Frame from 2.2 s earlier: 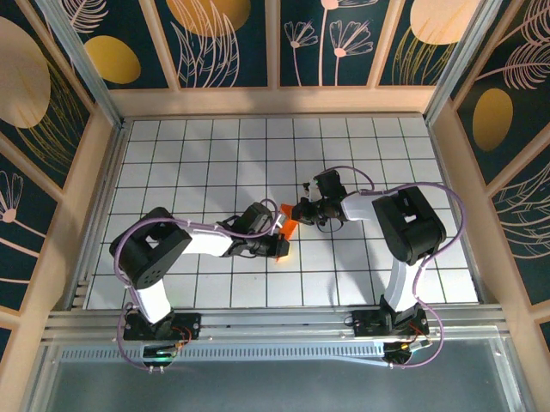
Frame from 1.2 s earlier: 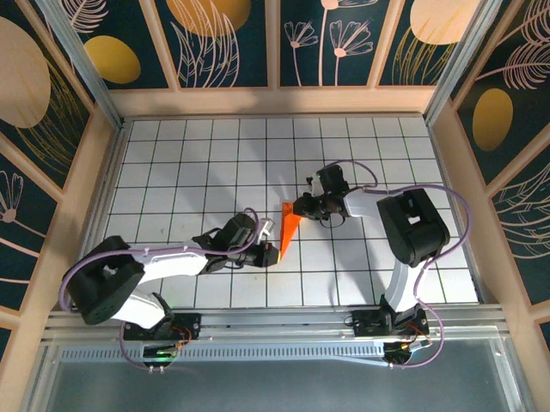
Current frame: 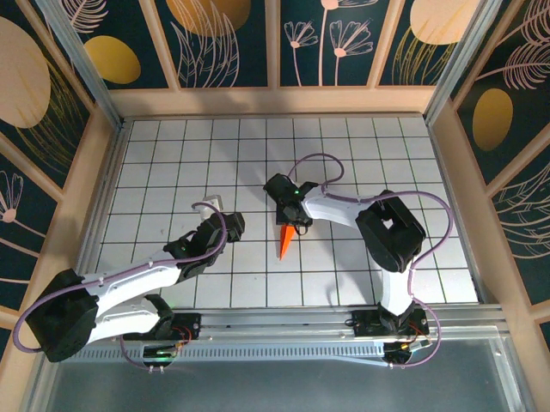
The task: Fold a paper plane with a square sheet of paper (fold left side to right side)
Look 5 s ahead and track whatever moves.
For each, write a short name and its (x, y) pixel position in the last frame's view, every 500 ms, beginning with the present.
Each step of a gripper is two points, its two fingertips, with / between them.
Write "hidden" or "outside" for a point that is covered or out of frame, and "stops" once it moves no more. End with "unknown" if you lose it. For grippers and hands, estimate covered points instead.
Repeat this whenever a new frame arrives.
orange paper plane: (288, 227) (288, 218) (289, 210) (290, 202) (278, 213) (266, 225) stops
robot's left gripper: (222, 219)/(237, 215) (218, 218)/(234, 215) (209, 215)/(230, 208) (205, 212)/(228, 201) (205, 212)/(228, 201) (204, 213)/(227, 201) (204, 214)/(228, 203) (207, 217)/(231, 206) (205, 216)/(230, 204) (200, 224)/(225, 212) (199, 232)/(223, 221)
robot's right gripper: (285, 218)/(301, 219) (296, 216)/(296, 216) (317, 194)/(318, 194) (297, 195)/(297, 195) (270, 208)/(270, 208) (269, 220)/(269, 220) (273, 221)/(274, 222) (274, 218)/(281, 220) (275, 217)/(291, 217) (264, 229)/(282, 227) (265, 235)/(277, 234)

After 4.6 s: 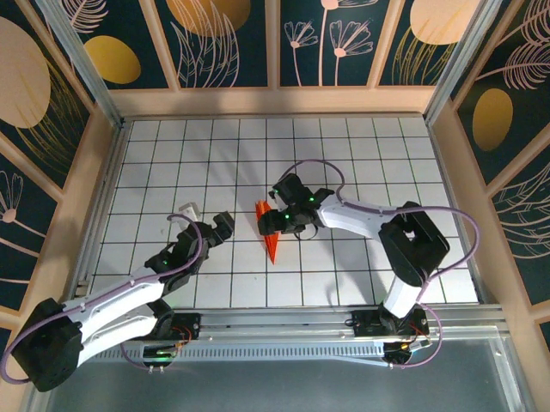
orange paper plane: (268, 227) (268, 227) (269, 227) (267, 228) (267, 227) (281, 203) (294, 178) (299, 169) stops
robot's right gripper: (263, 230)/(280, 229) (265, 235)/(276, 234) (268, 236)/(273, 236) (268, 240)/(271, 239) (268, 238)/(269, 238) (272, 233)/(272, 233) (295, 191)/(295, 191) (298, 180)/(298, 180) (300, 172)/(300, 172) (301, 178)/(301, 178) (298, 178)/(303, 178)

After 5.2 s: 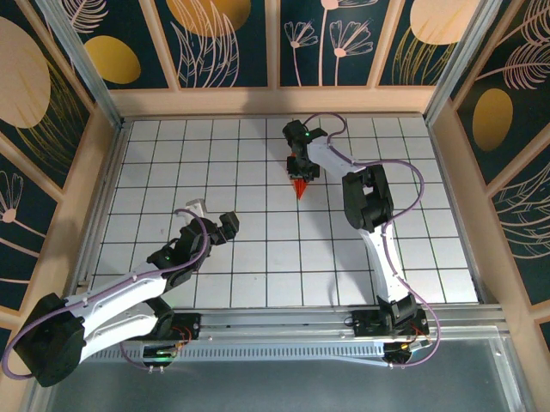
robot's left gripper: (203, 222)/(230, 214) (203, 222)/(230, 214) (203, 222)/(230, 214) (203, 222)/(229, 214) (203, 223)/(229, 214) (202, 223)/(229, 214) (196, 207)/(225, 199) (178, 203)/(207, 191) (159, 200)/(185, 185) (153, 203)/(180, 187) (140, 192)/(170, 180)
robot's right gripper: (297, 178)/(304, 179) (295, 179)/(306, 179) (293, 179)/(309, 179) (293, 180)/(308, 180) (293, 175)/(308, 175) (290, 173)/(312, 173) (321, 176)/(352, 179) (385, 190)/(412, 206) (379, 196)/(407, 207) (374, 189)/(403, 195) (377, 185)/(406, 191)

